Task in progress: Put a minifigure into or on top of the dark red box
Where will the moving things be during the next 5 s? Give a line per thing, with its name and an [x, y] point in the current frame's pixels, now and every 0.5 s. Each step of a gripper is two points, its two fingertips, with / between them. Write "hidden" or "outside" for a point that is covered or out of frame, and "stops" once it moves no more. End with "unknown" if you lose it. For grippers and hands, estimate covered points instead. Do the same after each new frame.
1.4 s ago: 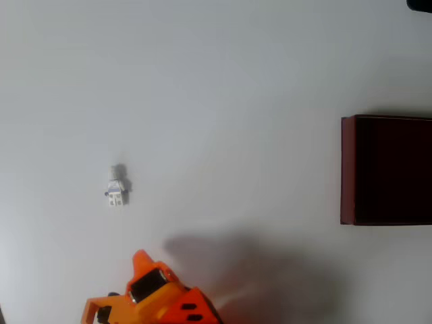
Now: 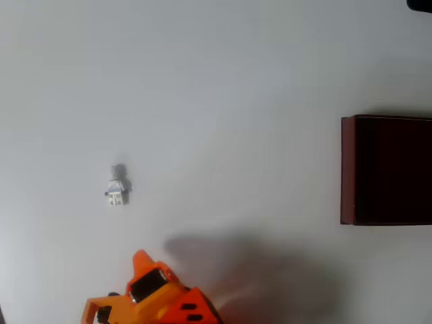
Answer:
white minifigure: [115, 187] [115, 187] [115, 187] [115, 187] hidden [115, 187] [115, 187] [115, 187] hidden hidden [324, 189]
gripper: [142, 253]/[142, 253] [156, 251]/[161, 242] [162, 262]/[184, 257] [139, 259]/[163, 261] [120, 224]/[143, 226] [109, 220]/[131, 221] [104, 208]/[126, 209] [102, 200]/[124, 200] [100, 193]/[112, 193] [105, 193]/[113, 193] [258, 198]/[267, 196]

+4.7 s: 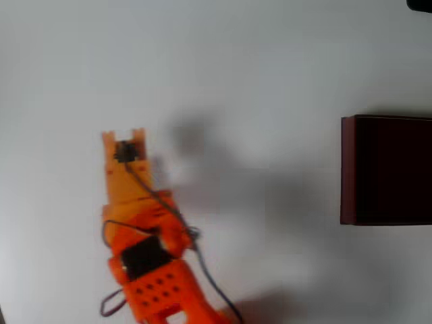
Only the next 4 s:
white minifigure: hidden [324, 189] hidden [388, 184] stops
gripper: [137, 194]/[144, 193] [338, 209]/[347, 207] [397, 197]/[410, 192] [319, 201]/[340, 180] [163, 244]/[163, 243] [146, 253]/[146, 253] [149, 263]/[149, 263] stops

